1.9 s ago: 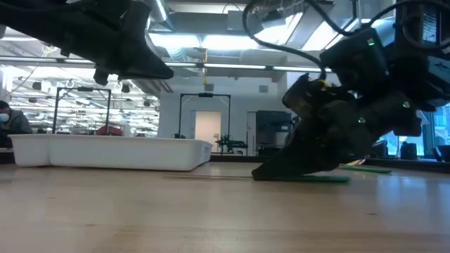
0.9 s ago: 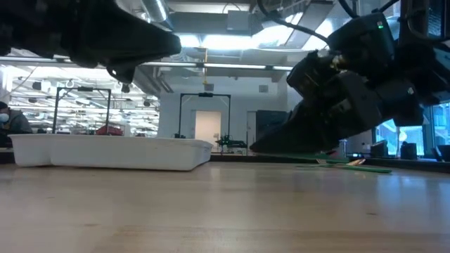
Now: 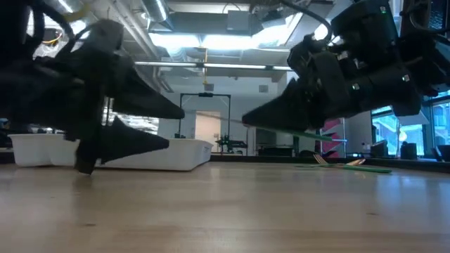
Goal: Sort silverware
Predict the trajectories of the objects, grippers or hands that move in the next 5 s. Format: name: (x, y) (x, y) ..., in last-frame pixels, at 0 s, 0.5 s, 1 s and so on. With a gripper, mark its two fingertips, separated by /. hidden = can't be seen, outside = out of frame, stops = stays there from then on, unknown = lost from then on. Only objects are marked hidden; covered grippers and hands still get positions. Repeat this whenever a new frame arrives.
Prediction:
green-handled knife: (260, 126) (243, 125) (236, 131) (273, 181) (274, 183) (271, 183) (298, 178) (290, 178) (292, 179) (299, 179) (296, 179)
robot's left gripper: (170, 140)/(184, 113) (206, 87)/(223, 60) (214, 76)/(220, 67) (218, 85)/(218, 84) (218, 89)/(218, 89) (215, 99)/(225, 88) (186, 152)/(199, 151) (183, 160)/(197, 157) (191, 150)/(206, 147) (217, 123)/(231, 136) (228, 154)/(236, 173)
robot's right gripper: (241, 112)/(241, 114) (219, 77)/(219, 78) (218, 76)/(219, 77) (227, 108)/(227, 110) (288, 179)/(274, 172) (285, 210)/(284, 209) (296, 182)/(296, 182) (284, 154)/(280, 157) (293, 201)/(292, 200) (299, 194)/(298, 194) (290, 179)/(289, 180)

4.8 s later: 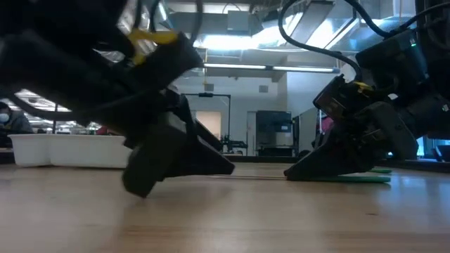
green-handled knife: (299, 179) (292, 181) (292, 181) (305, 181) (318, 181) (317, 181) (314, 180) (312, 180) (313, 182) stops
robot's left gripper: (223, 148)/(232, 167) (222, 170)/(226, 192) (219, 176)/(225, 197) (233, 158)/(242, 176) (244, 148)/(249, 173) (237, 166)/(239, 192) (234, 169)/(238, 193) (241, 164)/(246, 187) (244, 170)/(247, 194) (240, 174)/(240, 201) (244, 165)/(242, 195)
robot's right gripper: (295, 184)/(294, 185) (281, 171)/(281, 171) (281, 145)/(275, 147) (304, 206)/(299, 202) (315, 198)/(314, 198) (308, 181)/(307, 181) (316, 176)/(307, 173) (327, 205)/(326, 204) (330, 195)/(328, 195) (325, 182)/(324, 182) (312, 166)/(311, 167)

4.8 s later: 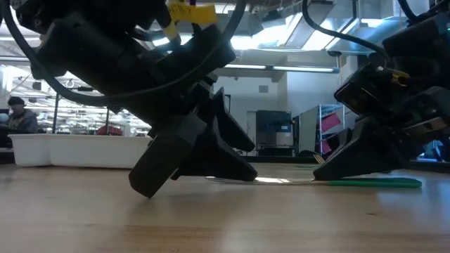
green-handled knife: (316, 182) (316, 182) (316, 182) (323, 182) (327, 182) (329, 182) (327, 182) (324, 181) (327, 181) (331, 181) (342, 182)
robot's left gripper: (244, 165)/(243, 194) (242, 167)/(241, 196) (244, 165)/(246, 192) (258, 155)/(258, 185) (250, 164)/(247, 194) (244, 168)/(244, 197) (245, 166)/(245, 194) (237, 172)/(236, 200) (233, 180)/(232, 206) (231, 182)/(232, 207) (234, 180)/(236, 205)
robot's right gripper: (317, 175)/(316, 175) (315, 153)/(308, 154) (319, 207)/(313, 202) (330, 196)/(328, 196) (316, 168)/(314, 169) (342, 189)/(330, 188) (337, 204)/(335, 204) (327, 191)/(326, 191) (318, 163)/(313, 162) (366, 200)/(354, 194) (366, 205)/(364, 204)

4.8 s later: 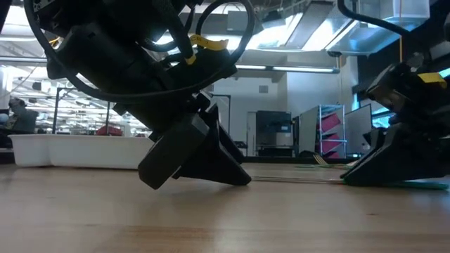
robot's left gripper: (233, 182)/(234, 206) (239, 180)/(242, 204) (244, 199)/(244, 213) (252, 184)/(254, 191) (259, 127)/(262, 128) (259, 122)/(263, 123) (259, 122)/(263, 122) (259, 122)/(263, 121) (254, 165)/(248, 191) (246, 175)/(244, 199) (241, 189)/(240, 210)
robot's right gripper: (362, 209)/(359, 207) (368, 201)/(366, 201) (374, 200)/(371, 199) (367, 190)/(364, 190) (349, 181)/(348, 180) (337, 147)/(336, 148) (361, 173)/(344, 172) (359, 204)/(356, 203) (361, 196)/(359, 196) (361, 191)/(361, 191) (351, 133)/(351, 133)

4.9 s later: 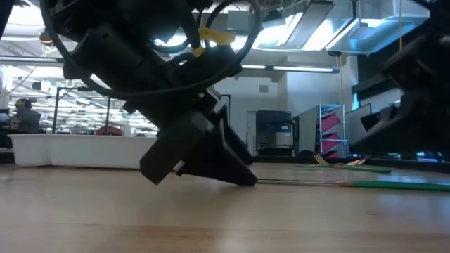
green-handled knife: (347, 183) (338, 183) (329, 183) (320, 183) (313, 185) (316, 185) (319, 184) (322, 185) (325, 185) (330, 186) (335, 185)
robot's left gripper: (242, 182)/(241, 205) (236, 211)/(235, 219) (236, 215)/(236, 215) (232, 175)/(232, 175) (241, 133)/(241, 133) (244, 128)/(244, 128) (241, 166)/(242, 178) (233, 200)/(234, 206) (231, 206)/(231, 207) (239, 195)/(239, 196) (279, 125)/(279, 125)
robot's right gripper: (352, 146)/(352, 146) (384, 84)/(384, 84) (377, 144)/(358, 140) (376, 174)/(353, 169) (399, 185)/(373, 180) (395, 211)/(387, 209) (393, 202)/(393, 202) (391, 198)/(391, 198) (364, 174)/(343, 167) (337, 210)/(326, 201) (338, 202)/(337, 201)

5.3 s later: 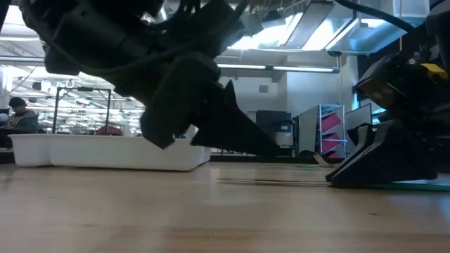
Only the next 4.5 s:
green-handled knife: (337, 184) (335, 181) (332, 183) (332, 183) (335, 183) (353, 186) (352, 185) (352, 184) (354, 184) (357, 185)
robot's left gripper: (275, 145)/(277, 147) (294, 133)/(296, 135) (289, 136)/(302, 138) (282, 142)/(301, 136) (276, 148)/(294, 145) (260, 166)/(261, 186) (258, 168)/(261, 186) (256, 171)/(263, 185) (259, 160)/(261, 182) (262, 191)/(265, 211)
robot's right gripper: (333, 194)/(332, 193) (326, 177)/(325, 177) (320, 158)/(319, 157) (317, 170)/(310, 168) (340, 212)/(339, 211) (362, 198)/(362, 198) (337, 151)/(333, 152) (350, 200)/(343, 196) (368, 201)/(366, 201) (374, 199)/(372, 199)

